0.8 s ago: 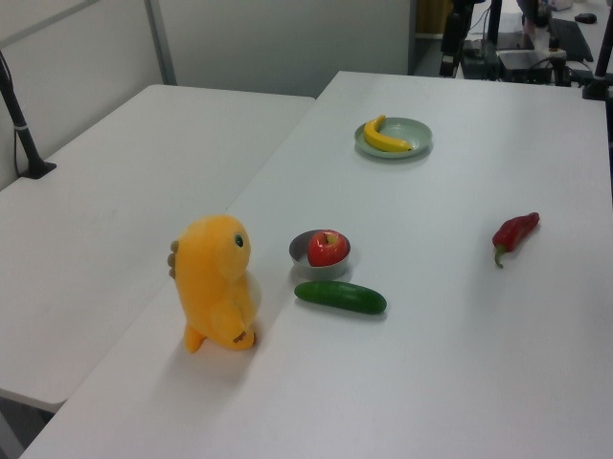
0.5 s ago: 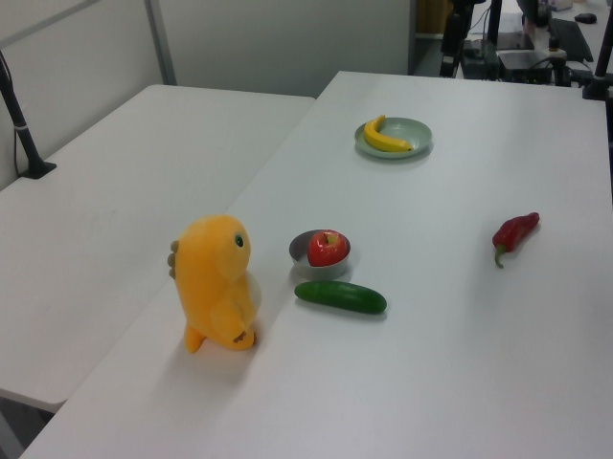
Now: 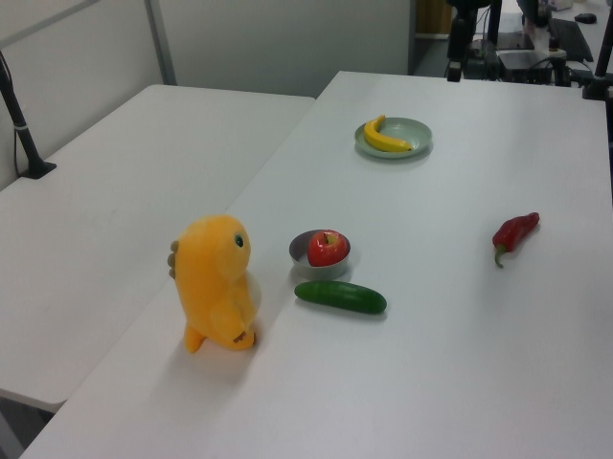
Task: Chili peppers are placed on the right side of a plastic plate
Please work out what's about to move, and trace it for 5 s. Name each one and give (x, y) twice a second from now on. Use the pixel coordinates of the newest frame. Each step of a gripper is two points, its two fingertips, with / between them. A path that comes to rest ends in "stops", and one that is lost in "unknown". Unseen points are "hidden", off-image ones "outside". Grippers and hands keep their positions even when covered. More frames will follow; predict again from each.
red chili pepper: (515, 234) (515, 234) (515, 234) (515, 234) (515, 234) (515, 234) (515, 235) (512, 230) (490, 190) (457, 127) (428, 96)
gripper: (460, 66)/(452, 82) (506, 112)/(510, 131) (516, 160)/(533, 180) (510, 170)/(544, 184) (500, 203)/(536, 220) (503, 213)/(537, 228) (511, 222)/(534, 232) (516, 225)/(528, 230) (493, 190)/(503, 196) (467, 120)/(473, 126) (429, 98)/(430, 104)

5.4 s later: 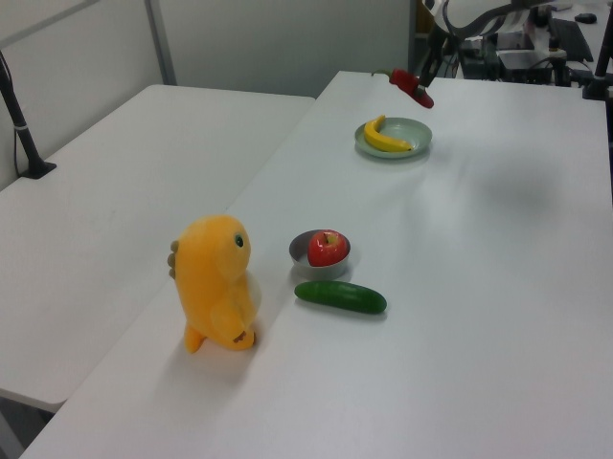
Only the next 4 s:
red chili pepper: (409, 87) (404, 86) (402, 99) (401, 109) stops
gripper: (417, 91)/(415, 97) (412, 87)/(409, 94) (410, 99)/(407, 106) (413, 89)/(404, 109) (413, 66)/(402, 89) (410, 47)/(395, 65) (431, 32)/(411, 38) (469, 26)/(448, 28) (470, 65)/(451, 79)

